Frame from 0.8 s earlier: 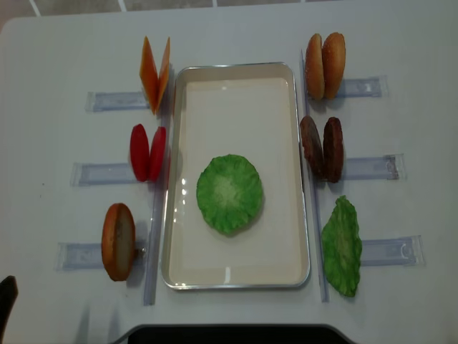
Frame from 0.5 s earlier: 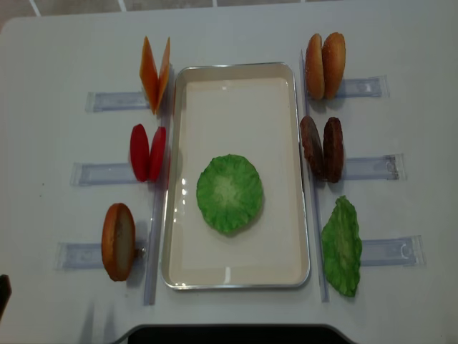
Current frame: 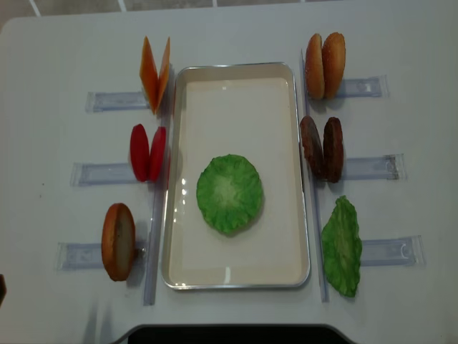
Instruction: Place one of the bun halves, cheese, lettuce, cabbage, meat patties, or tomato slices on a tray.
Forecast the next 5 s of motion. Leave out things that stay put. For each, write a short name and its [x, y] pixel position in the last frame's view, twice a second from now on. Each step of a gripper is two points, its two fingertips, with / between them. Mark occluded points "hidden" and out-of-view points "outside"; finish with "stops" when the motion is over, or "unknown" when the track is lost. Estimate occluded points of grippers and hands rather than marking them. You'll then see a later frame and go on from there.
red tomato slice: [157, 154] [157, 154] [157, 154] [157, 154] [157, 154] [157, 154] [157, 154] [157, 154] [154, 153] [187, 136] [217, 128]
black robot gripper: [0, 277]/[1, 275] [11, 228]/[20, 225] [22, 179]/[38, 175] [32, 130]/[56, 125] [83, 119]/[109, 114] [128, 116]/[157, 111] [146, 137]/[174, 131] [146, 154]/[172, 151] [151, 156]/[159, 157] [181, 140]/[189, 139] [208, 133]/[216, 131]

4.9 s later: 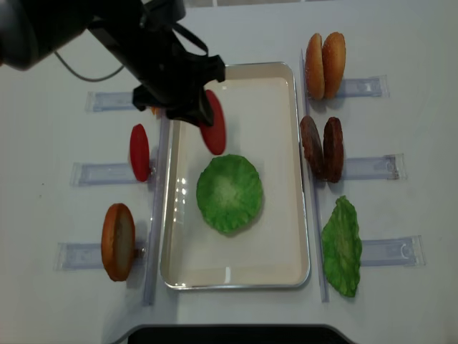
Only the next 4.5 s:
red tomato slice: [213, 123] [229, 147] [242, 168] [240, 179] [234, 190] [229, 197] stops
black robot gripper: [204, 127]/[212, 125] [220, 150]/[228, 149] [233, 171]/[241, 170] [227, 187]/[240, 186] [210, 194]/[231, 193] [176, 146]/[201, 148] [115, 61]/[150, 63] [16, 70]/[51, 67] [9, 165]/[38, 162] [1, 260]/[25, 257]

